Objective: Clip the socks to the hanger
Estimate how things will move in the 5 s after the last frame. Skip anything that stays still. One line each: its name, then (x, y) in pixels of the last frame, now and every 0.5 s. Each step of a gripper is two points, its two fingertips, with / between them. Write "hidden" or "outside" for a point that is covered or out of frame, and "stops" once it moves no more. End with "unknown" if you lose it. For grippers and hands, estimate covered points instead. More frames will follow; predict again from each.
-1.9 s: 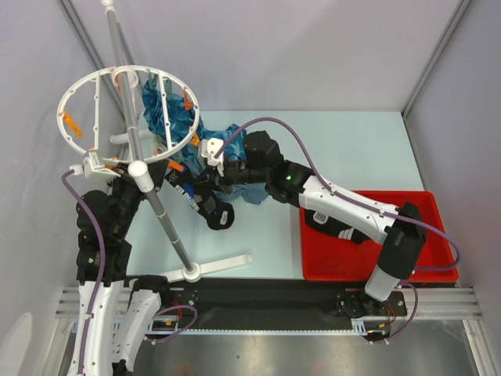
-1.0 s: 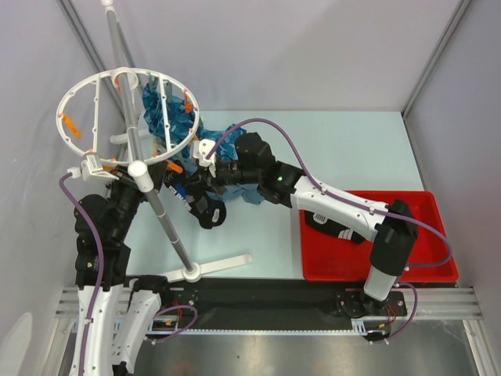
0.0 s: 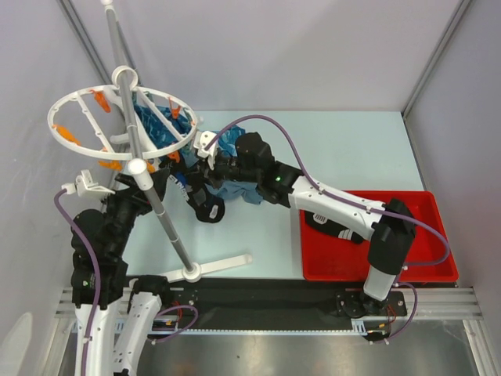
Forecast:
black sock with white and blue markings: (199, 192) (207, 185) (210, 177) (213, 169) (210, 173) (206, 177) stops
round white clip hanger: (123, 123) (125, 122) (130, 122) (135, 122) (131, 124) (126, 123) (127, 124) (126, 124) (126, 124) (125, 123) (124, 120)
blue patterned socks: (176, 133) (172, 139) (169, 142) (166, 144) (165, 144) (164, 142) stops
plain grey-blue socks: (225, 172) (232, 171) (235, 172) (238, 172) (237, 172) stops
robot's left gripper: (150, 180)/(165, 168) (148, 198)/(162, 187) (146, 207)/(157, 197) (155, 184)/(165, 177) (153, 176)/(164, 169) (151, 182)/(163, 175) (146, 194)/(157, 187) (146, 197)/(157, 190) (146, 196)/(158, 189) (148, 195)/(159, 188) (154, 186)/(165, 179)
robot's right gripper: (187, 172)/(187, 172) (199, 152)/(199, 152) (214, 126)/(214, 126) (212, 130)/(217, 126) (213, 141)/(229, 127) (221, 155)/(233, 135) (193, 185)/(194, 164) (179, 177)/(181, 159) (172, 175)/(173, 161) (170, 161)/(170, 161) (171, 162)/(171, 162)

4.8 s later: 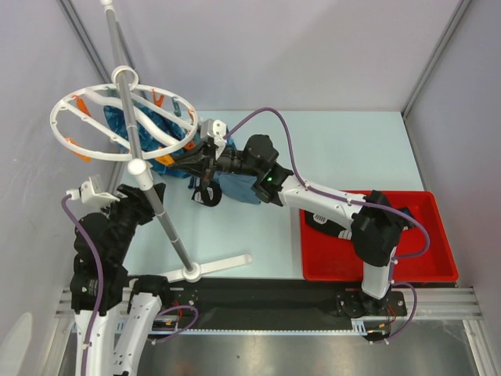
robot's left gripper: (151, 190)/(162, 183) (160, 177)/(167, 171) (160, 167)/(165, 160) (165, 157)/(170, 150) (161, 152)/(168, 146) (163, 148)/(169, 144) (162, 149)/(170, 145) (162, 149)/(169, 146) (164, 149)/(171, 146) (159, 150)/(165, 147) (162, 149)/(166, 147)
robot's right gripper: (170, 162)/(170, 162) (172, 153)/(172, 153) (177, 152)/(177, 152) (179, 153)/(179, 152) (176, 156)/(176, 156) (176, 157)/(176, 156) (175, 157)/(175, 156) (174, 157)/(175, 156) (172, 158)/(172, 157) (171, 158)/(171, 157) (169, 167)/(174, 153)

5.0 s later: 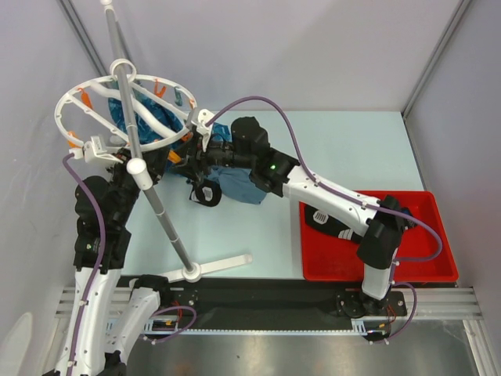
black sock with white and blue markings: (356, 223) (356, 223) (356, 223) (356, 223) (356, 223) (356, 223) (356, 223) (355, 222) (362, 208) (338, 165) (285, 185)
robot's right gripper: (169, 169)/(174, 153) (193, 154)/(206, 133) (306, 112)/(330, 128) (366, 165)/(377, 188) (417, 199)/(419, 220) (409, 205)/(410, 222) (405, 209)/(407, 225) (405, 214)/(405, 216) (416, 184)/(416, 184) (340, 121)/(340, 121) (261, 149)/(261, 149)

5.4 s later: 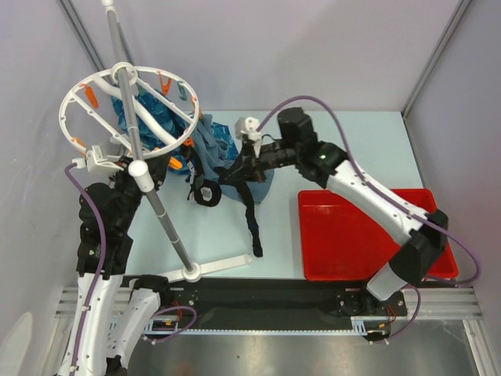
black sock with white and blue markings: (244, 204) (219, 205) (215, 201) (215, 201) (214, 201) stops
robot's right gripper: (226, 177)/(226, 177) (195, 179)/(195, 179) (192, 177)/(192, 177) (192, 177)/(192, 177) (191, 176)/(191, 176) (190, 177)/(190, 177) (188, 179)/(188, 179) (186, 178)/(186, 178) (192, 177)/(192, 177) (188, 182)/(188, 182) (187, 182)/(187, 182)

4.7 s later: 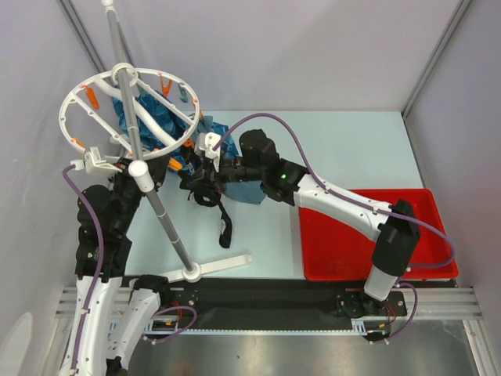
black sock with white and blue markings: (212, 204) (211, 204) (207, 199) (213, 200) (219, 201) (221, 199) (223, 196) (224, 193) (222, 196) stops
round white clip hanger: (129, 114) (129, 114) (129, 114) (133, 116) (135, 118) (136, 118) (136, 119) (143, 120) stops
robot's left gripper: (164, 158)/(167, 156) (164, 158)/(167, 156) (164, 158)/(168, 156) (164, 158)/(167, 156) (172, 154)/(175, 153) (172, 154)/(176, 154) (173, 154)/(177, 154) (178, 156)/(182, 157) stops
robot's right gripper: (187, 182)/(187, 182) (188, 181)/(188, 181) (181, 174)/(181, 174) (194, 182)/(194, 182) (198, 179)/(198, 179) (201, 173)/(201, 173) (198, 165)/(198, 165) (202, 162)/(202, 162) (200, 166)/(200, 166) stops

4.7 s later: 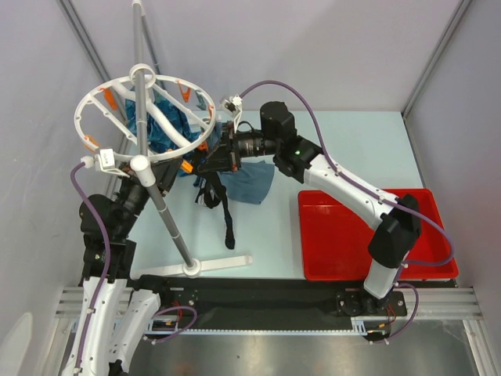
black sock with white and blue markings: (219, 197) (220, 198) (215, 199) (209, 199) (206, 200) (199, 202) (187, 209) (184, 210) (186, 209) stops
round white clip hanger: (145, 118) (144, 119) (144, 118) (143, 116) (141, 118) (130, 121) (129, 122) (130, 122) (132, 120) stops
grey and white pole stand: (153, 157) (152, 157) (150, 157) (149, 157) (148, 158) (145, 161) (143, 165) (145, 165) (147, 163) (148, 163) (153, 162)
robot's left gripper: (177, 158)/(180, 157) (177, 157)/(180, 157) (173, 160)/(175, 158) (170, 159)/(172, 157) (169, 161)/(174, 157) (168, 172)/(179, 162) (156, 191)/(174, 181) (130, 209)/(145, 191) (109, 235)/(118, 213) (144, 242)/(159, 225) (161, 217)/(175, 205)
robot's right gripper: (199, 167)/(199, 167) (195, 167)/(195, 167) (189, 171)/(189, 171) (186, 167)/(186, 167) (184, 168)/(184, 168) (180, 169)/(183, 163) (185, 178)/(193, 167) (199, 171)/(208, 161) (232, 180)/(251, 167) (286, 228)/(305, 223) (289, 240)/(297, 228)

